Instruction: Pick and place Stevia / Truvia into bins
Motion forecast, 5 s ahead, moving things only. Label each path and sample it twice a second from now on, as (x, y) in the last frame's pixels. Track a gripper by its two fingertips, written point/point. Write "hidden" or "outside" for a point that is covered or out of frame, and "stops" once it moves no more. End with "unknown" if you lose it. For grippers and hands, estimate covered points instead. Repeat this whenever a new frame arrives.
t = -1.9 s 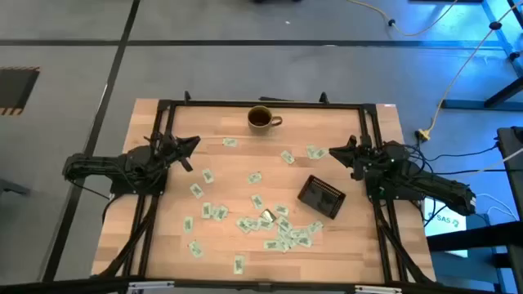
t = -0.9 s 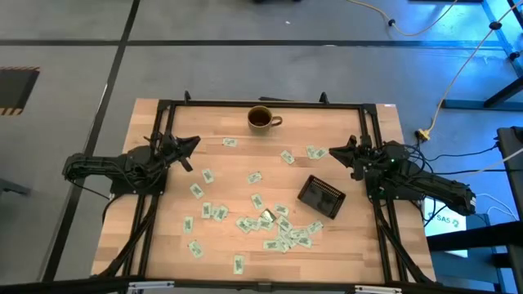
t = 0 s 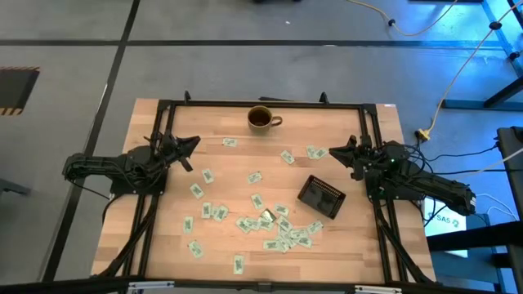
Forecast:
robot's right gripper: (329, 153)/(329, 150) (329, 153)/(329, 150) (329, 153)/(329, 150) (329, 152)/(329, 150) (330, 150)/(330, 148) (330, 142)/(331, 140) (320, 145)/(323, 144) (320, 148)/(325, 145) (321, 151)/(325, 149) (323, 154)/(324, 153) (326, 149)/(326, 149)

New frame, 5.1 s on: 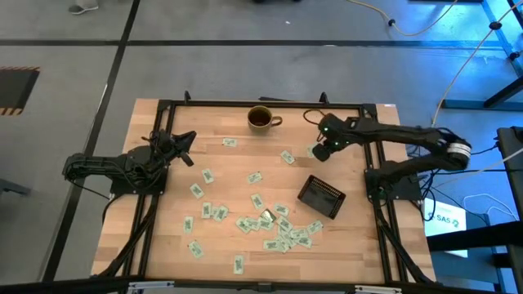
green sweetener packet: (315, 148) (314, 175) hidden hidden (311, 194) stops
robot's right gripper: (323, 148)/(323, 147) (314, 172)/(314, 172) (314, 189)/(314, 189) (314, 191)/(316, 188) (313, 161)/(316, 158) (311, 152)/(314, 151) (312, 156)/(314, 155) (311, 156)/(313, 154) (308, 155)/(312, 153) (310, 156)/(312, 154) (312, 158)/(313, 157)

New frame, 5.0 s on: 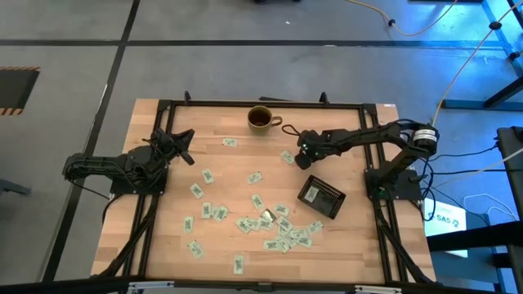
robot's right gripper: (312, 158)/(313, 157) (311, 153)/(311, 153) (318, 179)/(318, 179) (317, 195)/(317, 195) (319, 196)/(319, 196) (320, 197)/(319, 194) (298, 172)/(298, 169) (288, 156)/(290, 153) (287, 159)/(291, 152) (290, 161)/(294, 156) (291, 163)/(294, 159)

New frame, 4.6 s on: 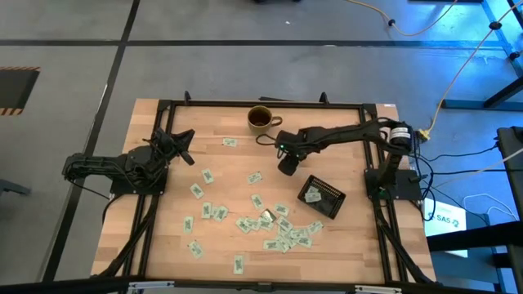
robot's right gripper: (290, 161)/(294, 156) (292, 163)/(294, 160) (295, 156)/(295, 156) (315, 178)/(315, 177) (323, 192)/(323, 191) (317, 195)/(316, 195) (316, 196)/(316, 193) (315, 217)/(313, 213) (313, 232)/(311, 228) (312, 230)/(310, 226) (312, 228)/(312, 227)

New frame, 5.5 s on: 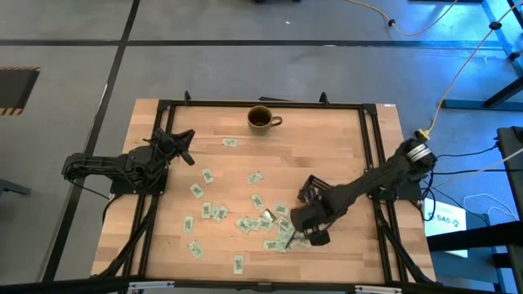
robot's right gripper: (304, 219)/(304, 219) (314, 192)/(314, 192) (317, 194)/(317, 194) (319, 195)/(320, 193) (300, 202)/(300, 198) (287, 204)/(287, 200) (286, 208)/(285, 204) (288, 211)/(287, 208) stops

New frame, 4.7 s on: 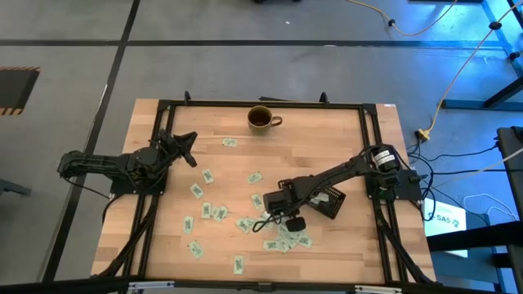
robot's right gripper: (287, 212)/(287, 210) (287, 212)/(287, 209) (287, 210)/(287, 210) (288, 205)/(288, 205) (312, 198)/(312, 198) (325, 199)/(325, 198) (320, 199)/(322, 196) (289, 216)/(289, 211) (300, 231)/(301, 226) (300, 231)/(302, 227) (304, 235)/(307, 232)

